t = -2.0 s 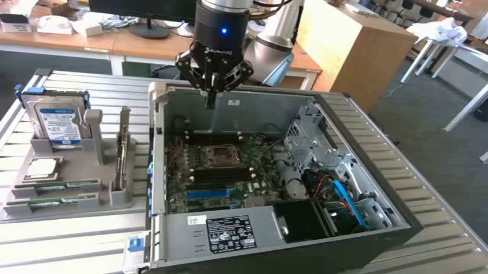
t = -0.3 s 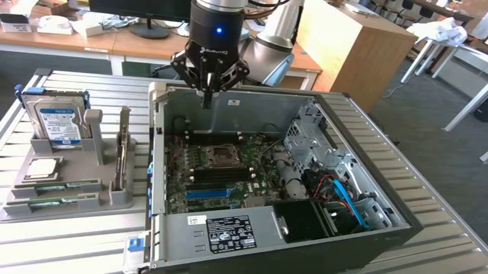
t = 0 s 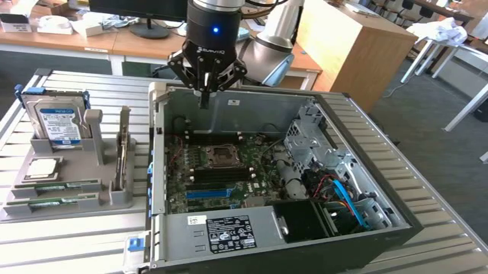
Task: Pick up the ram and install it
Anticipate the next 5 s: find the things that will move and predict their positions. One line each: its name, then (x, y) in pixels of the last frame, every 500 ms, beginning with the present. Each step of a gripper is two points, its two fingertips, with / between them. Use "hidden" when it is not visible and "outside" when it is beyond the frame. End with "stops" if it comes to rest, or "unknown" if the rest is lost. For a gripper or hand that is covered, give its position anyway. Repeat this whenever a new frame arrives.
gripper: (203, 106)/(203, 106) (199, 106)/(198, 106) (193, 106)/(193, 106) (186, 106)/(186, 106) (176, 106)/(176, 106) (169, 106)/(169, 106) (160, 106)/(160, 106) (151, 106)/(151, 106) (144, 106)/(144, 106) (136, 106)/(136, 106) (131, 106)/(131, 106)

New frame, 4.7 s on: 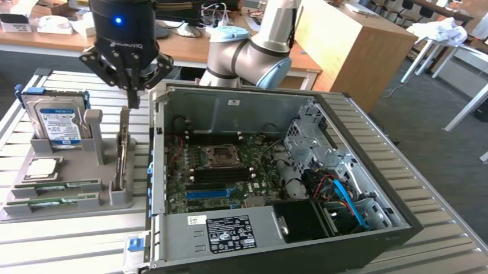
gripper: (134, 106)/(134, 106) (128, 106)/(128, 106) (120, 106)/(120, 106) (111, 106)/(111, 106) (101, 106)/(101, 106) (90, 106)/(90, 106) (81, 106)/(80, 106) (71, 106)/(71, 106) (62, 106)/(62, 106) (53, 106)/(53, 106) (45, 106)/(45, 106)

